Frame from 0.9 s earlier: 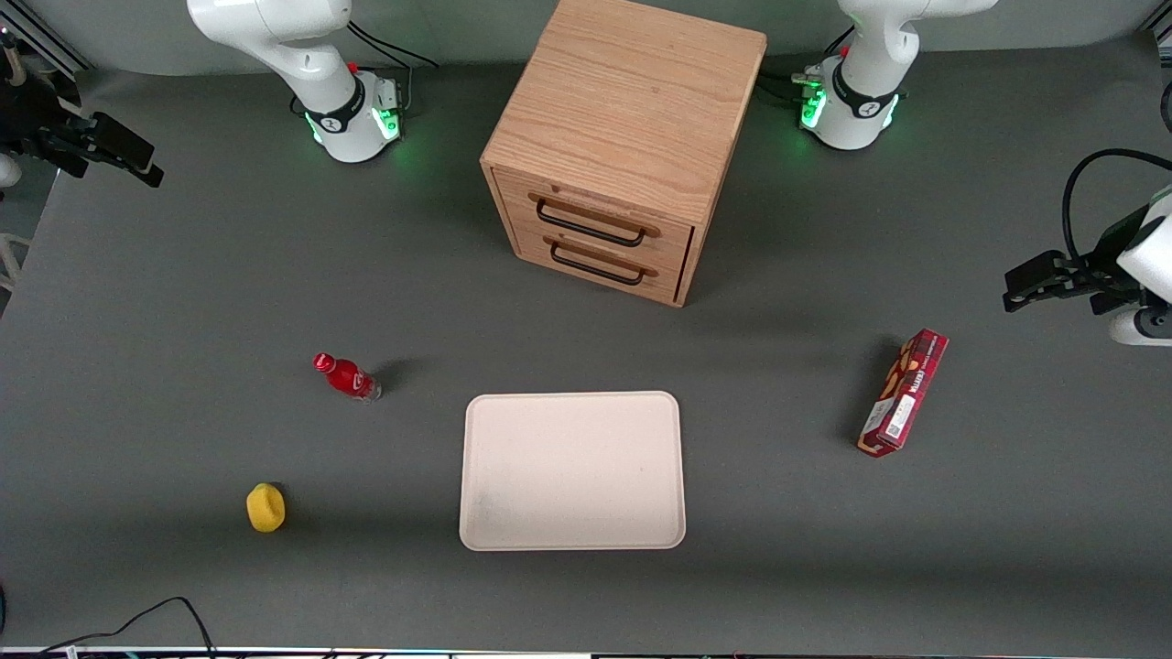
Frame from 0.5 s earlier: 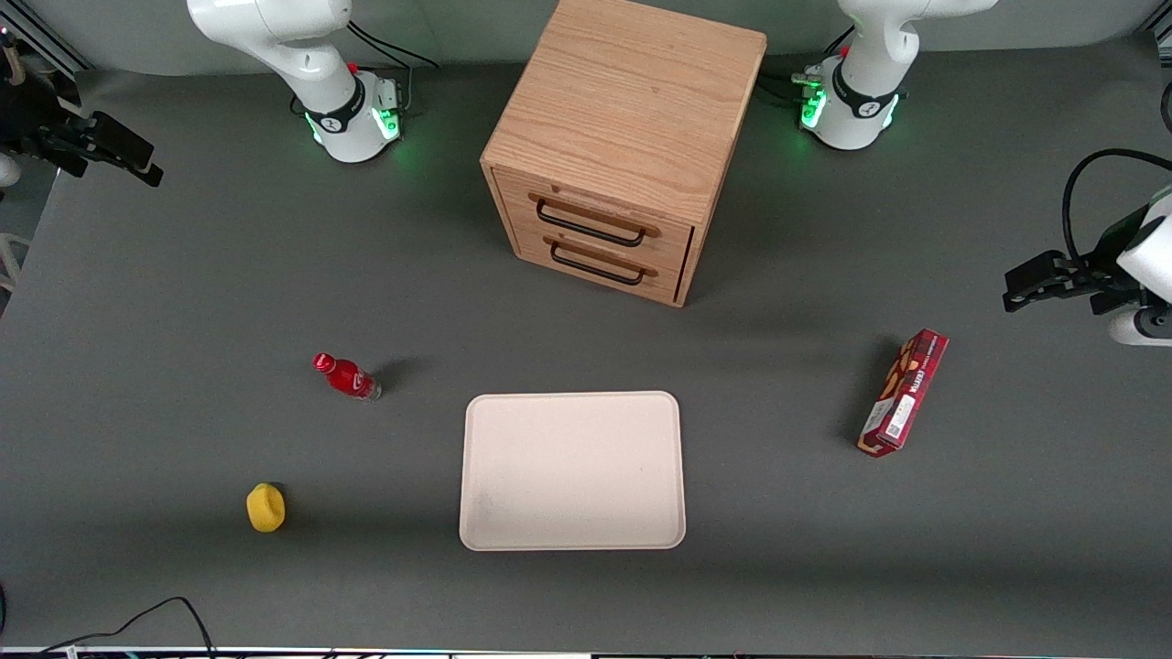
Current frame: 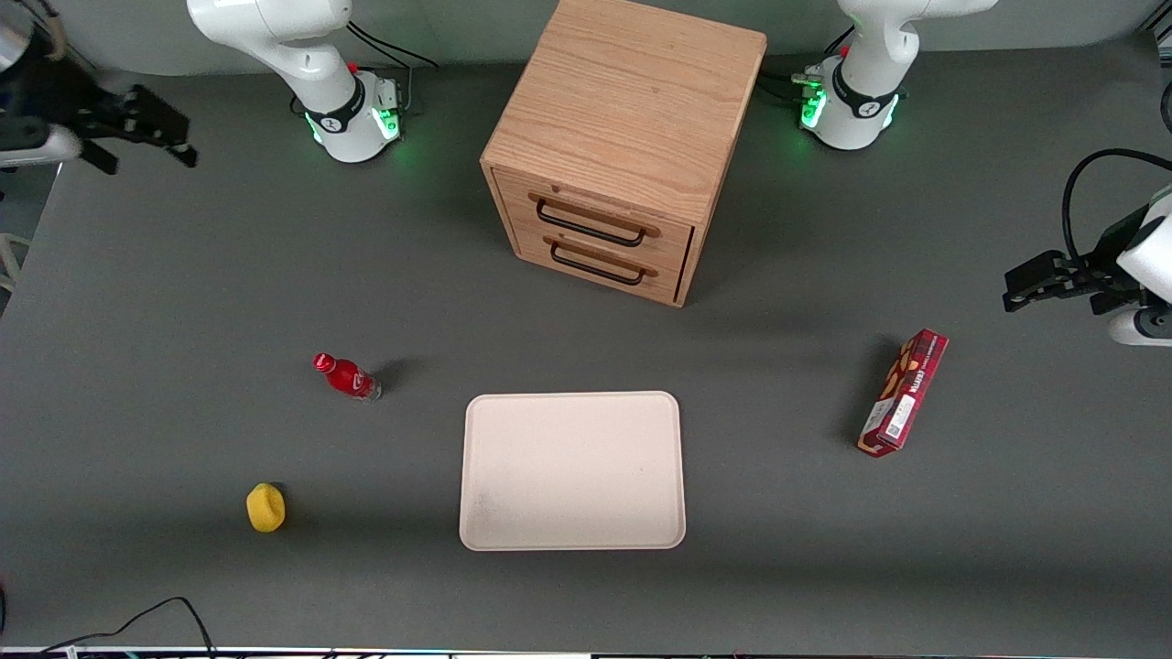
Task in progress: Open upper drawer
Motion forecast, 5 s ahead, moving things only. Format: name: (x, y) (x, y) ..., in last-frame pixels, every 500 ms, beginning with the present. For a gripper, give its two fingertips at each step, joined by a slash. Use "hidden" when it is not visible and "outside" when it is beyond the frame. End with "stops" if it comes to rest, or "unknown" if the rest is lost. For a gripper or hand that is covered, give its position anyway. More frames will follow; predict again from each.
wooden upper drawer with black handle: (619, 146) (619, 146) (619, 146) (619, 146) (619, 146) (619, 146) (614, 158) (602, 188) (590, 219) (580, 245) (572, 266)
gripper: (124, 170)/(197, 163) (280, 186)/(333, 135) (450, 242)/(474, 179) (525, 273)/(549, 218) (557, 272)/(582, 220) (567, 272)/(591, 221) (569, 281)/(593, 231) (557, 329)/(584, 281) (534, 360)/(564, 313) (517, 384)/(549, 338) (503, 409)/(537, 364)

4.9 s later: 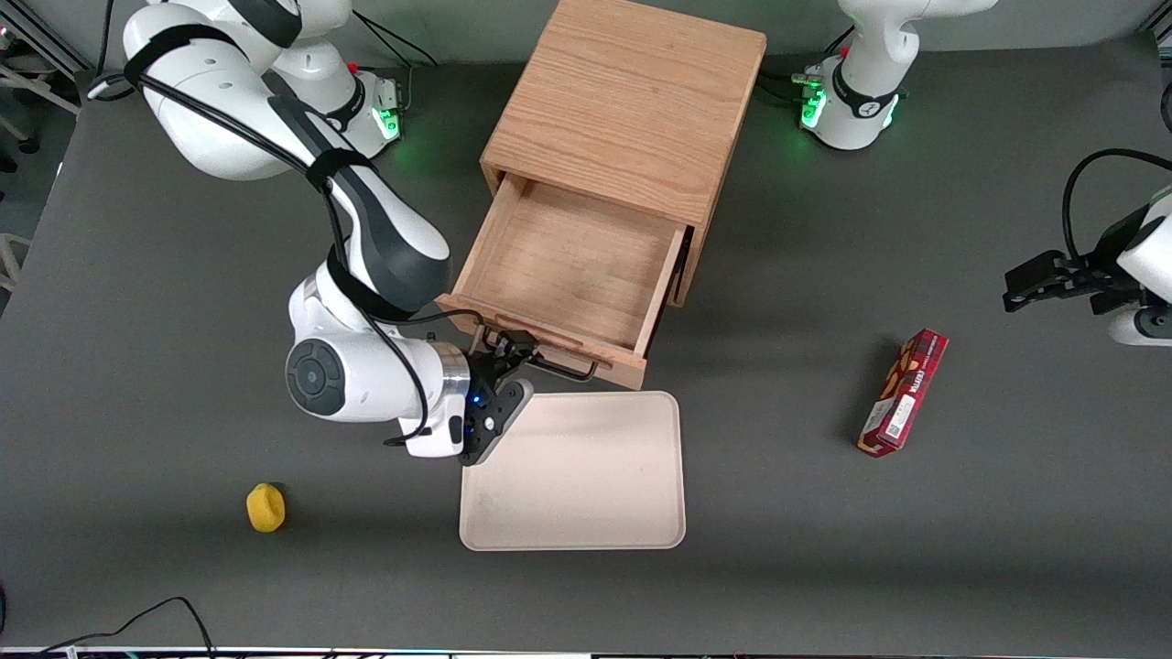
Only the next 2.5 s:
wooden upper drawer with black handle: (573, 262) (566, 284) stops
gripper: (506, 404)/(539, 358) (486, 426)/(520, 380) (443, 452)/(482, 402) (317, 364)/(382, 319) (113, 191)/(193, 169) (112, 183)/(180, 180)

